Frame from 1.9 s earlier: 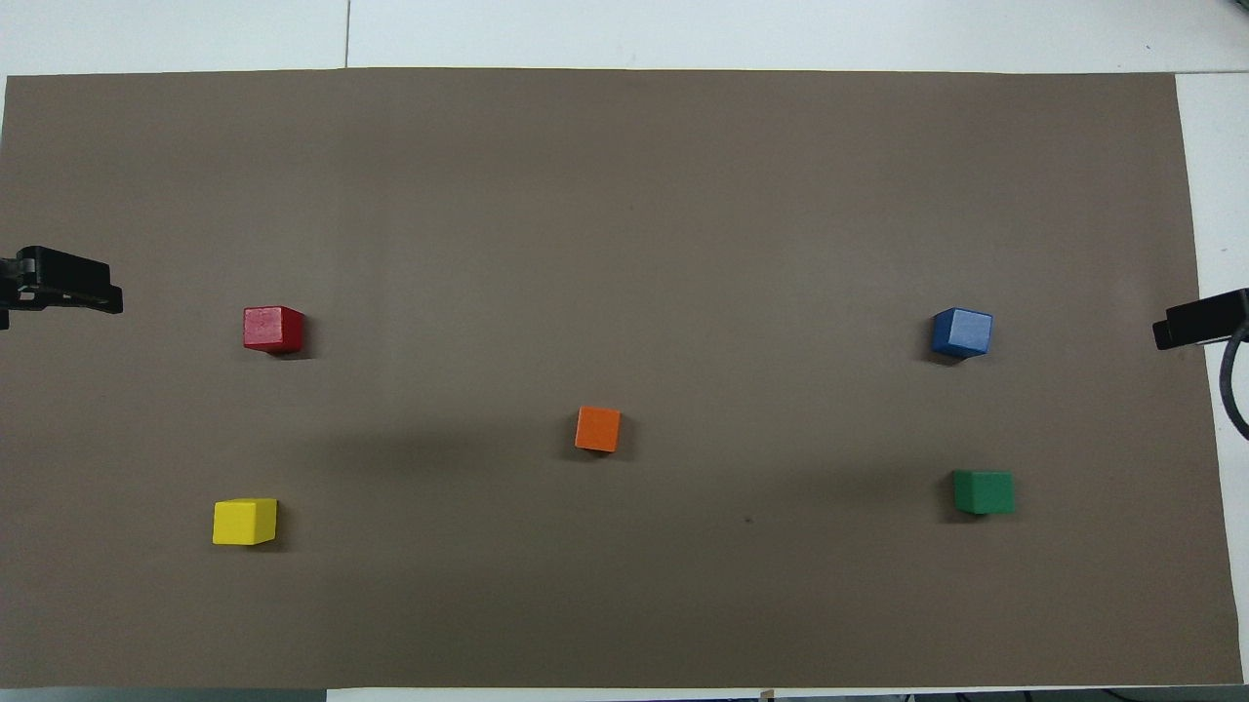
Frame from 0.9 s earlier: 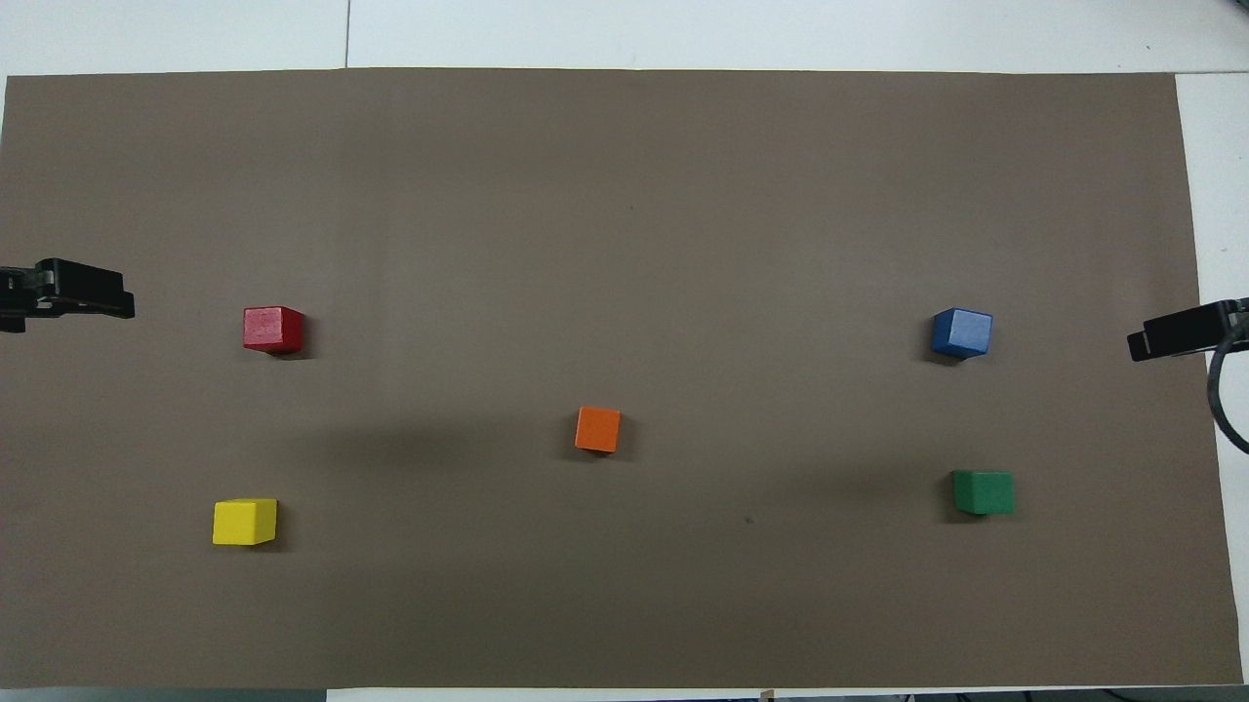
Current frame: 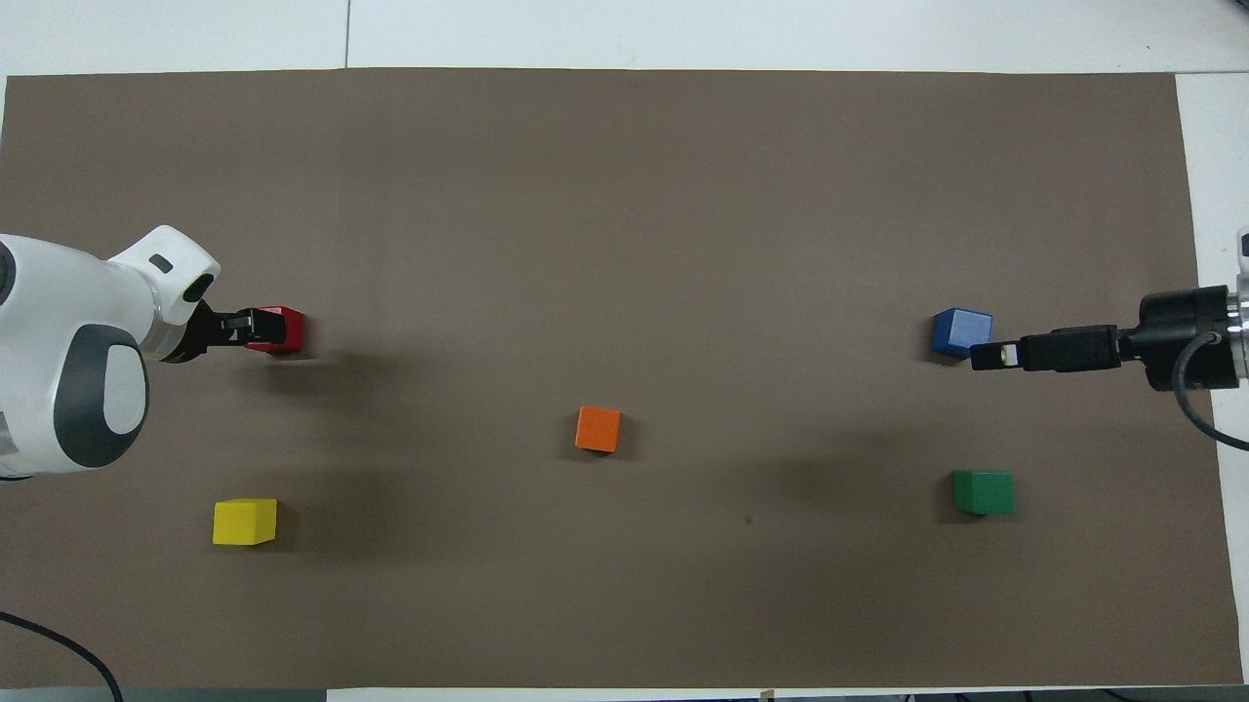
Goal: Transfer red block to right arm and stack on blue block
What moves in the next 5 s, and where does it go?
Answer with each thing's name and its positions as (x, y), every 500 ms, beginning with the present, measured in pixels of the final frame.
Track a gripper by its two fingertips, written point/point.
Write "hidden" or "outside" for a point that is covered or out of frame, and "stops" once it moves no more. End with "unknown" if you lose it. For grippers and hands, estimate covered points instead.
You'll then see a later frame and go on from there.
red block: (273, 330) (273, 327) (276, 301) (418, 343) (519, 372) (578, 399) (603, 443) (602, 442) (595, 441) (594, 438) (594, 425)
robot's left gripper: (273, 329)/(201, 338) (284, 332)/(243, 337) (290, 284)/(250, 306) (444, 308)/(412, 356) (539, 346)/(531, 407) (591, 367)/(595, 429) (601, 413)/(608, 474) (600, 413)/(608, 473) (594, 413)/(602, 472) (592, 410)/(601, 470) (589, 393)/(603, 498)
robot's right gripper: (982, 354)/(960, 354) (892, 361)/(911, 355) (779, 386)/(831, 377) (722, 422)/(799, 412) (658, 447)/(734, 437) (619, 442)/(693, 439) (574, 445)/(649, 443) (559, 452)/(636, 450) (557, 465)/(608, 462) (556, 466)/(605, 459) (555, 448)/(603, 443)

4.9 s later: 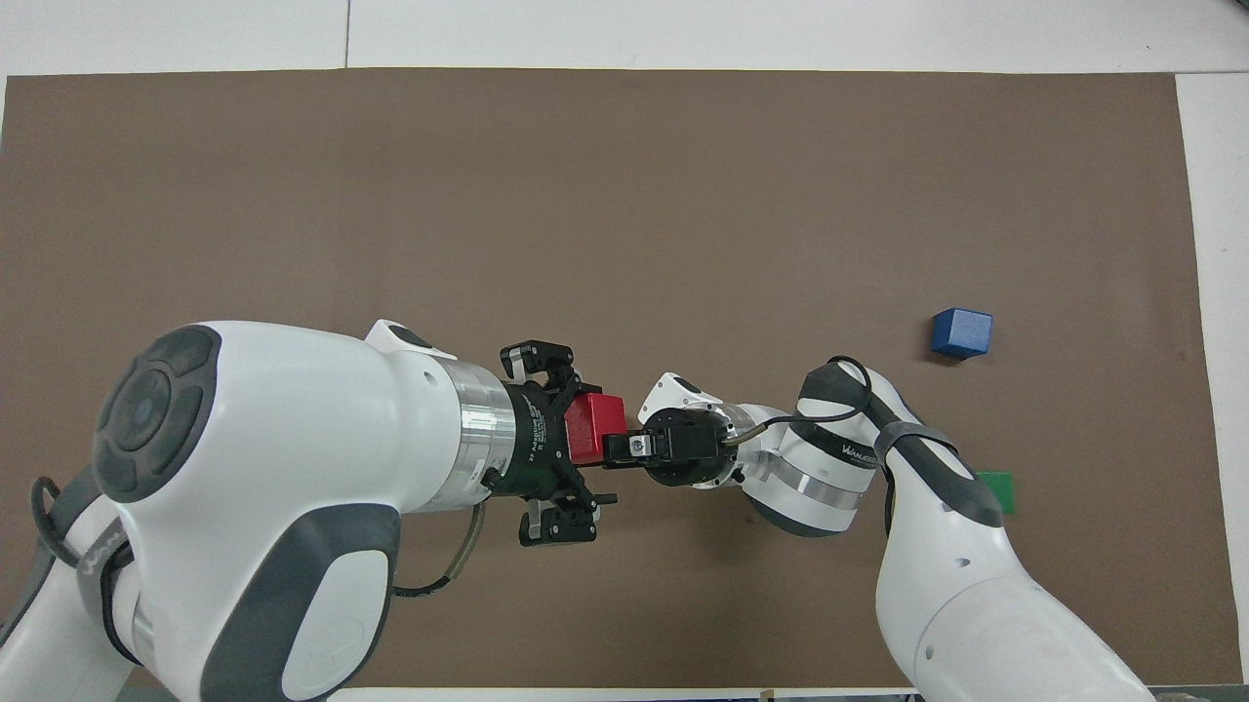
red block: (595, 429) (593, 409) (643, 349) (712, 326) (771, 315) (874, 308) (956, 299) (983, 293) (981, 299) (976, 311) (984, 314)
robot's left gripper: (590, 397)/(603, 492) (565, 378)/(582, 485) (407, 312)/(430, 418) (216, 280)/(191, 379) (178, 338)/(82, 384) (139, 289)/(31, 313) (199, 304)/(88, 318) (185, 299)/(79, 319) (166, 301)/(57, 323) stops
robot's right gripper: (555, 452)/(603, 447) (564, 434)/(608, 428) (619, 372)/(649, 362) (693, 350)/(701, 338) (771, 338)/(754, 334) (879, 331)/(845, 338) (988, 321)/(938, 326) (1003, 305)/(952, 310) (1005, 318)/(957, 320) (994, 329)/(947, 326) (998, 332)/(953, 328)

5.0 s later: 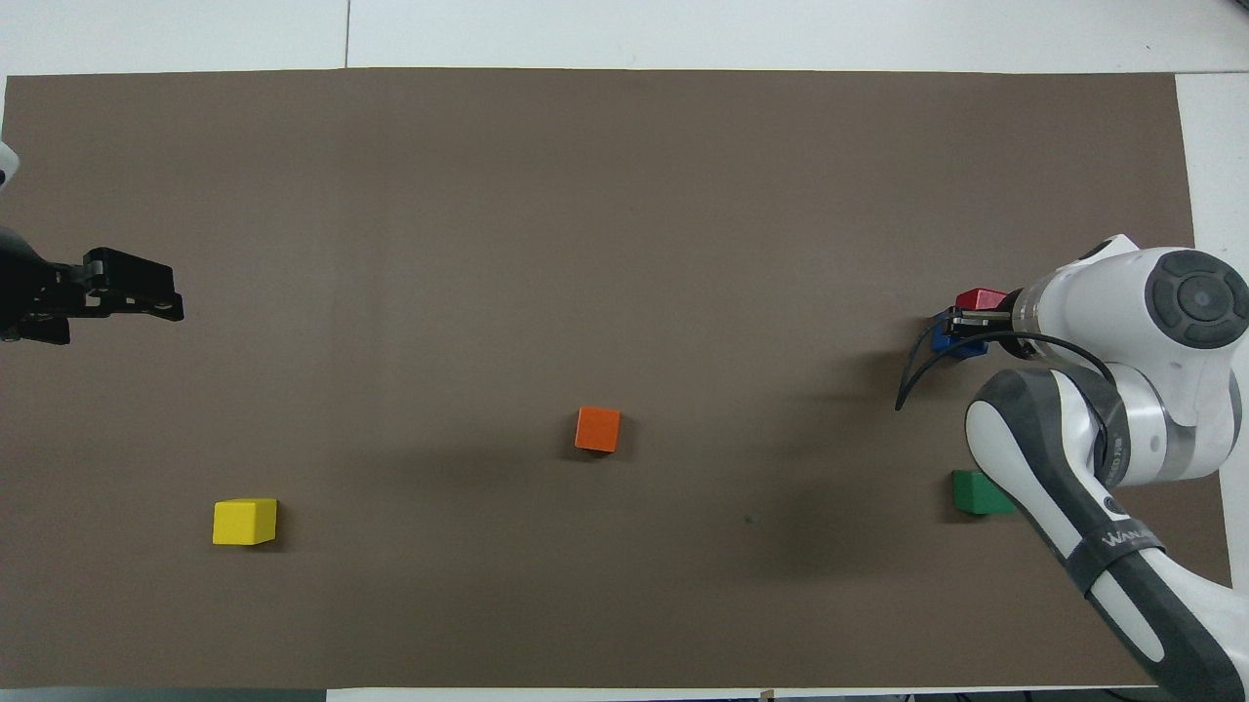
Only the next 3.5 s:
robot's right gripper: (998, 332)/(953, 328) (991, 343)/(948, 338) (1009, 344)/(937, 335) (1038, 315)/(958, 305) (1093, 276)/(1000, 264) (1180, 282)/(1075, 288) outside/(1151, 305) outside/(1172, 329)

